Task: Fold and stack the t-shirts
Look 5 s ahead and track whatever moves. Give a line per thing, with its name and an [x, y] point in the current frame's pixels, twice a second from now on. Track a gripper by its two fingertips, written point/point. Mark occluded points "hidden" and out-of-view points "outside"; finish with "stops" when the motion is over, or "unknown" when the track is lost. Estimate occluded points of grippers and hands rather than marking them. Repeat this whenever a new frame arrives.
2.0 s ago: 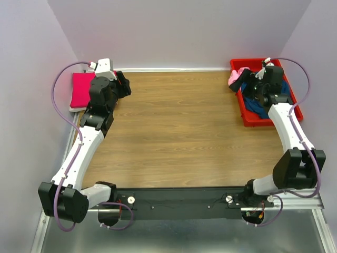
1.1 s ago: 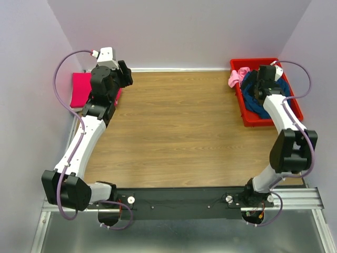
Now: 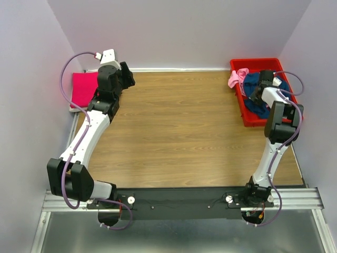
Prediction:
blue t-shirt with cartoon print: [265, 96] [262, 90] [242, 69] [191, 65] [168, 93] [171, 110] [172, 109] [173, 107] [178, 69] [178, 105] [183, 108]
robot's left gripper: [120, 75]/[131, 73] [120, 77]/[131, 75] [119, 78]/[130, 76] [114, 82]/[125, 80] [117, 98]/[127, 95] [133, 120]/[142, 118] [147, 132]/[155, 130] [152, 111]/[152, 111] [135, 38]/[135, 38] [126, 114]/[138, 110] [136, 113]/[144, 110]
robot's right gripper: [255, 102]/[255, 102] [278, 78]/[278, 78] [272, 31]/[272, 31] [198, 12]/[198, 12] [203, 84]/[217, 84] [198, 101]/[211, 101] [204, 106]/[216, 108] [210, 104]/[210, 104] [220, 54]/[220, 54] [217, 110]/[223, 110] [213, 116]/[222, 117]

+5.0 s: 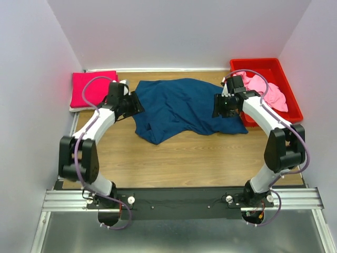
robot's left gripper: [136, 113]/[144, 110] [147, 122]/[154, 120] [144, 120]/[149, 118] [145, 123]/[149, 122] [146, 124]/[148, 123] [147, 116]/[147, 116] [133, 105]/[133, 105] [132, 114]/[134, 113] [132, 114]/[133, 114] [135, 117]/[136, 116] [136, 120]/[141, 119]
robot's right gripper: [213, 116]/[222, 116] [211, 113]/[220, 114] [210, 113]/[219, 114] [210, 113]/[218, 114] [210, 114]/[218, 115] [209, 111]/[218, 112] [209, 107]/[217, 108] [209, 108]/[217, 109] stops

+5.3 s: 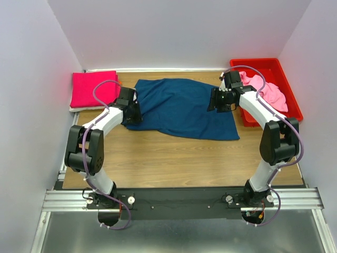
blue t-shirt with cartoon print: [182, 109] [182, 109] [182, 109] [182, 109] [179, 107] [177, 106] [177, 106] [172, 100] [164, 91] [168, 68] [167, 50]
robot's left gripper: [137, 122]/[142, 121] [139, 121]/[143, 121] [137, 126]/[140, 126] [139, 127]/[139, 127] [125, 111]/[125, 111] [116, 109]/[116, 109] [118, 108]/[118, 108] [116, 106]/[116, 106] [105, 71]/[105, 71] [96, 43]/[96, 43] [50, 10]/[50, 10]
robot's right gripper: [208, 110]/[216, 111] [208, 110]/[216, 111] [208, 110]/[216, 111] [208, 111]/[216, 112] [227, 124]/[236, 126] [227, 132]/[236, 135] [217, 139]/[224, 141] [218, 141]/[218, 141] [232, 84]/[232, 84] [240, 64]/[240, 64] [280, 15]/[280, 15]

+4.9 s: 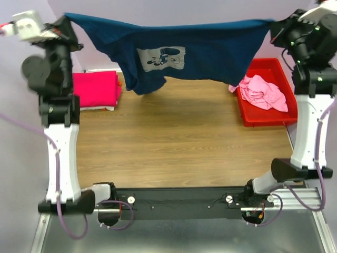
blue t-shirt with cartoon print: [171, 51] [168, 72] [168, 84] [160, 74] [163, 93] [174, 122] [173, 126] [173, 126] [172, 122] [172, 114] [174, 110]
robot's left gripper: [64, 14]/[64, 14] outside [91, 24]/[91, 24] [55, 30]/[55, 30] [19, 29]/[19, 29] [125, 55]/[131, 56] [144, 79]/[156, 81] [134, 116]/[147, 115] [133, 112]/[146, 110] [136, 98]/[148, 96] [138, 92]/[150, 90]
robot's right gripper: [272, 23]/[272, 23] [268, 25]/[268, 25] [257, 43]/[257, 43] [272, 40]/[272, 40] [295, 43]/[295, 43] [243, 85]/[243, 85] [227, 78]/[238, 82] [208, 99]/[218, 101] [207, 104]/[217, 107] [208, 95]/[219, 98] [209, 91]/[220, 94]

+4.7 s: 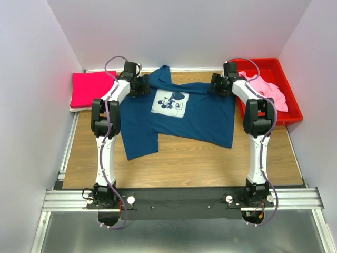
robot's left gripper: [138, 95]/[150, 93] [133, 94]/[145, 92] [120, 130]/[134, 124] [122, 152]/[133, 146] [128, 156]/[132, 154] [132, 154]/[132, 154] [134, 140]/[134, 140] [133, 137]/[133, 137] [128, 138]/[128, 138] [124, 135]/[124, 135] [122, 135]/[122, 135]
robot's right gripper: [209, 92]/[219, 95] [208, 92]/[219, 95] [209, 90]/[220, 93] [211, 104]/[222, 108] [211, 106]/[222, 110] [213, 114]/[224, 118] [225, 131]/[232, 134] [228, 142]/[233, 145] [228, 146]/[232, 148] [228, 144]/[231, 146] [229, 148]/[229, 148]

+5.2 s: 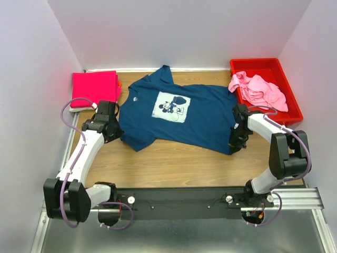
blue t-shirt with cartoon print: [174, 112] [173, 117] [173, 119] [175, 116] [175, 111] stops
robot's left gripper: [120, 136]/[120, 136] [116, 141]/[116, 141] [119, 137]/[119, 137] [126, 108]/[126, 108] [130, 92]/[130, 92] [133, 83]/[133, 83] [138, 83]/[138, 83] [136, 75]/[143, 74] [133, 103]/[141, 102] [133, 109]/[139, 108] [130, 114]/[136, 113]
robot's right gripper: [230, 153]/[230, 153] [226, 165]/[226, 165] [226, 159]/[226, 159] [226, 149]/[226, 149] [230, 135]/[230, 135] [231, 132]/[231, 132] [231, 131]/[231, 131] [228, 115]/[235, 119] [226, 121]/[236, 127] [222, 134]/[228, 137] [222, 145]/[228, 148]

